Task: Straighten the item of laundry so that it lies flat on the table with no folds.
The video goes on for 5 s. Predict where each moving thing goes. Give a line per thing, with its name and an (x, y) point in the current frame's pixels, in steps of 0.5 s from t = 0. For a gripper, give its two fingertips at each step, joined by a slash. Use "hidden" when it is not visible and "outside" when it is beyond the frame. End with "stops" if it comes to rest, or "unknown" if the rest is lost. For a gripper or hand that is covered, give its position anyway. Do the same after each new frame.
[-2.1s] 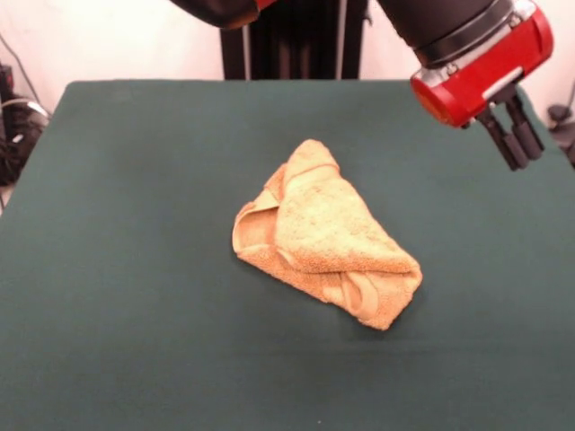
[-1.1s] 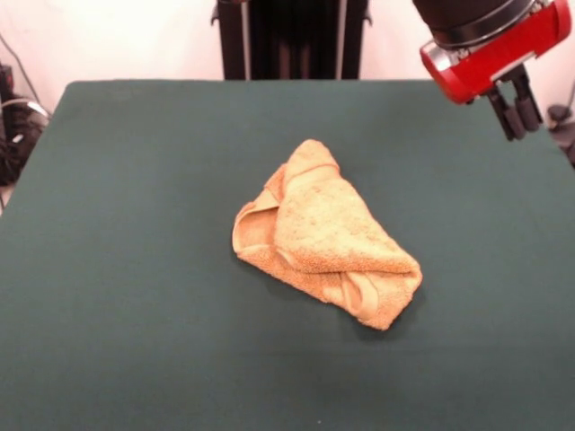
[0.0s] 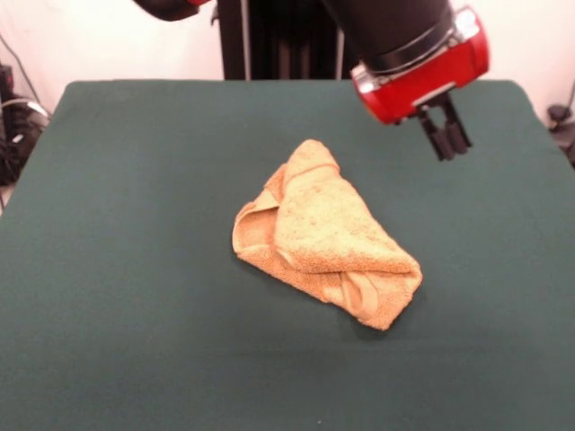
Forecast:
red gripper with black fingers: (447, 159)/(464, 150) (420, 165)/(437, 159) (431, 168)/(448, 161) (435, 167)/(452, 162) (427, 170)/(444, 164) (423, 170)/(440, 165) (420, 169)/(438, 163) (419, 171)/(436, 165) (416, 171)/(433, 165) (410, 171)/(427, 166) (408, 172)/(425, 166)

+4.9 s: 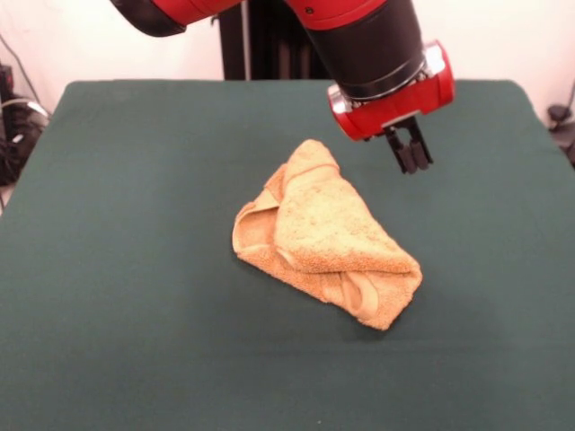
red gripper with black fingers: (408, 171)/(425, 166) (407, 172)/(424, 167) (404, 173)/(420, 168) (382, 177)/(401, 172) (340, 189)/(369, 181) (316, 195)/(368, 180) (354, 184)/(409, 166) (367, 198)/(422, 180) (301, 233)/(348, 220) (267, 250)/(305, 241) (273, 253)/(309, 245)

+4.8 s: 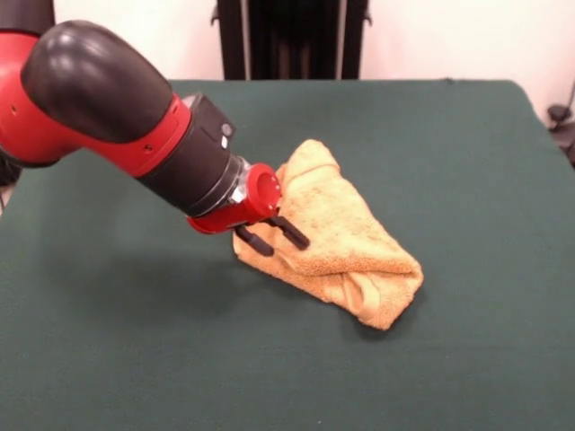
red gripper with black fingers: (270, 253)/(305, 246) (276, 252)/(314, 242) (279, 253)/(319, 242) stops

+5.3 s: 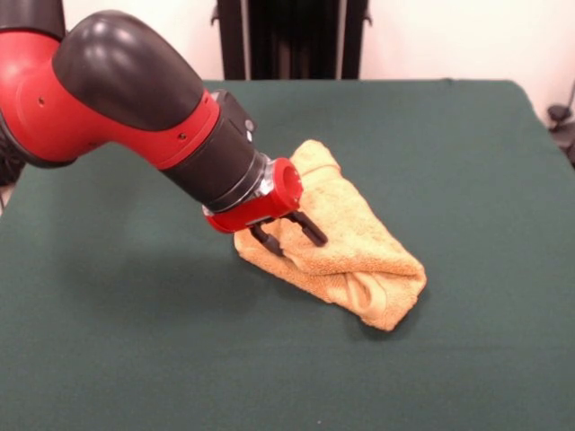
orange towel: (328, 239) (326, 238) (327, 238) (329, 237) (340, 230) (372, 218) (407, 215) (406, 222) (405, 222) (404, 219) (408, 216)
red gripper with black fingers: (282, 255)/(323, 243) (288, 249)/(313, 247) (291, 248)/(312, 248) (306, 228)/(329, 228) (365, 190)/(389, 185) (438, 154)/(461, 142) (470, 142)/(491, 130) (460, 162)/(480, 150) (463, 170)/(482, 158) (473, 168)/(490, 157) (493, 171)/(510, 161)

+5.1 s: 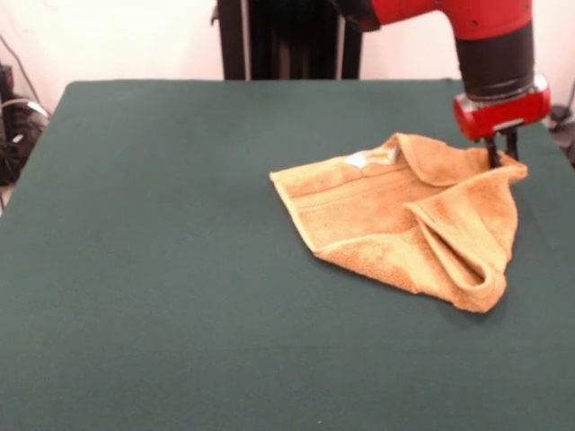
orange towel: (410, 215) (413, 216) (411, 216) (409, 216) (402, 213) (398, 213) (400, 214) (407, 212) (410, 209) (403, 209) (402, 204)
red gripper with black fingers: (497, 171)/(515, 163) (498, 176)/(515, 166) (478, 182)/(495, 168) (467, 181)/(484, 168) (454, 177)/(471, 165) (440, 185)/(457, 174) (443, 199)/(461, 188) (470, 200)/(488, 188) (474, 172)/(494, 163) (434, 148)/(455, 144) (426, 134)/(446, 131)

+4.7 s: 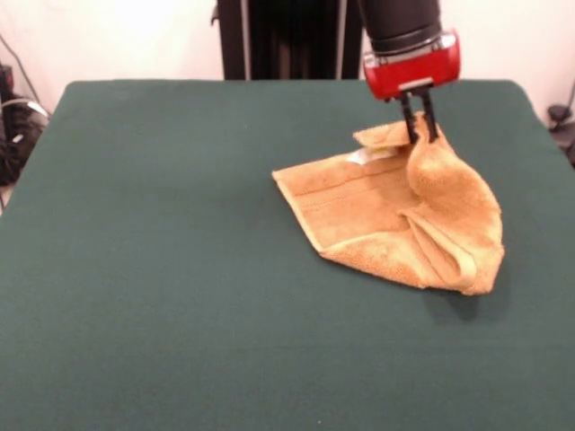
orange towel: (399, 208) (406, 199) (425, 182) (462, 154) (476, 138) (472, 135) (470, 132) (463, 141) stops
red gripper with black fingers: (414, 142)/(434, 140) (440, 128)/(459, 123) (486, 107)/(505, 99) (517, 79)/(535, 69) (522, 64)/(538, 51) (511, 59)/(527, 45) (504, 54)/(522, 39) (483, 57)/(517, 29) (472, 44)/(506, 15) (441, 51)/(476, 21) (413, 86)/(449, 57)

